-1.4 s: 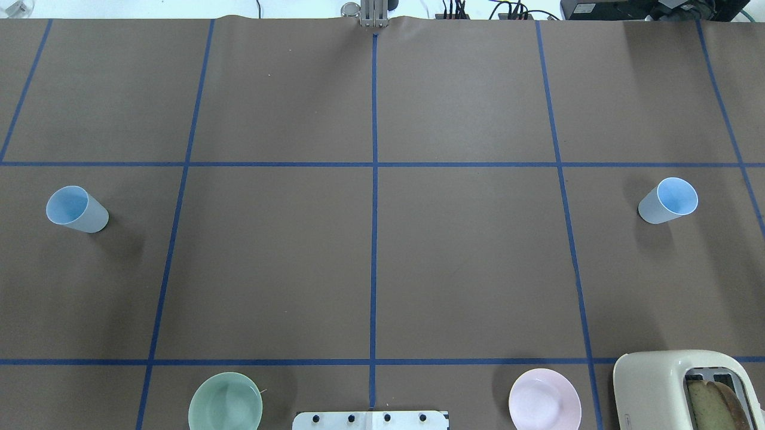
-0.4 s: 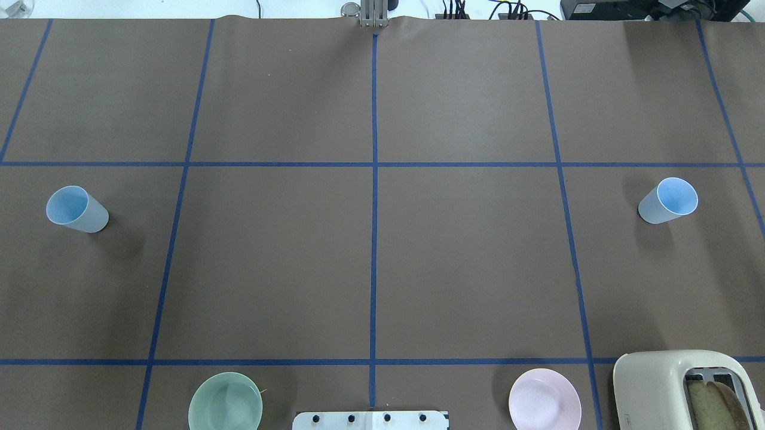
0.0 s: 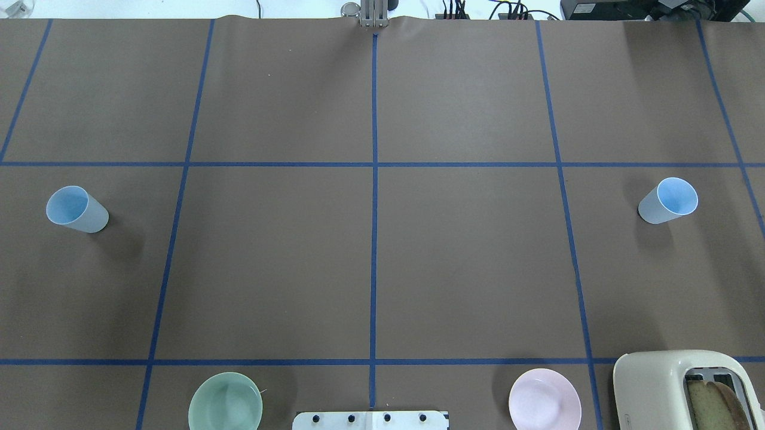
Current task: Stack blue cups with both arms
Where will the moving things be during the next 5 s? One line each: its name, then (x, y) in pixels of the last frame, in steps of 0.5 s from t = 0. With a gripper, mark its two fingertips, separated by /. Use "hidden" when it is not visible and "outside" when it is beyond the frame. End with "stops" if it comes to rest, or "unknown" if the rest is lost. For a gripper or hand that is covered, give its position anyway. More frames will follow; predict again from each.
light blue cup: (78, 209) (78, 209) (78, 209) (78, 209) (78, 209) (78, 209) (78, 209) (82, 203) (143, 167) (273, 187) (363, 211)
robot's left gripper: outside outside outside outside outside/(24, 159) (21, 182)/(61, 190) (52, 197)/(73, 202) (68, 193)/(69, 194) (115, 158)/(116, 158) (263, 175)/(264, 175) (351, 212)/(352, 211)

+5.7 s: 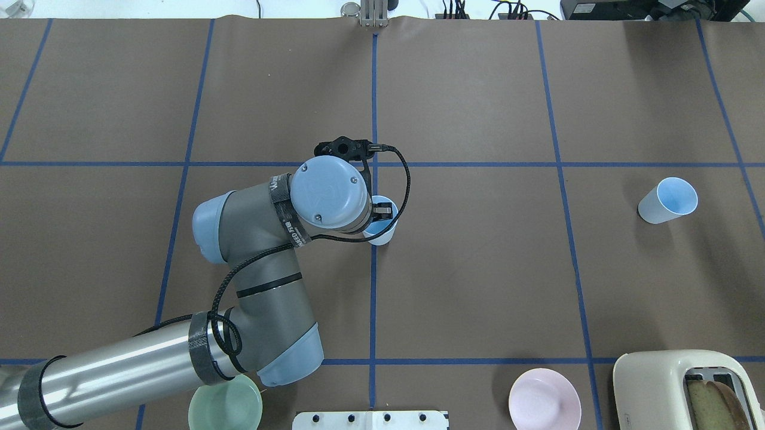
light blue cup: (668, 201) (668, 201) (668, 201) (668, 201) (668, 201) (668, 201) (668, 201) (668, 201) (668, 201) (661, 196) (624, 168)
robot's left gripper: (361, 219)/(362, 219) (356, 218)/(357, 218) (349, 218)/(362, 218) (310, 197)/(357, 198) (166, 123)/(215, 131) outside/(1, 89) outside outside outside outside outside
robot's right gripper: outside outside outside outside (758, 105)/outside (710, 136)/(755, 130) (713, 186)/(758, 179) (693, 201)/(734, 192) (681, 194)/(710, 188) (683, 192)/(684, 191) (655, 168)/(656, 168)

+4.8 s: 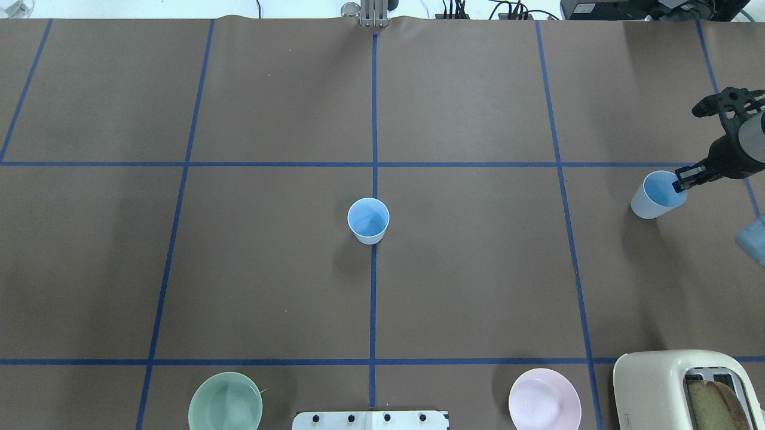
light blue cup: (659, 195) (589, 141) (480, 130) (391, 178) (366, 202) (366, 213) (369, 217) stops
robot's right gripper: (673, 186)/(675, 185) (615, 135)/(616, 135) (487, 129)/(489, 130) (404, 176)/(406, 177) (383, 204)/(385, 204) (388, 212)/(389, 212) (379, 207)/(399, 209) (382, 159)/(432, 163) (492, 83)/(544, 80) (660, 72)/(710, 62) outside

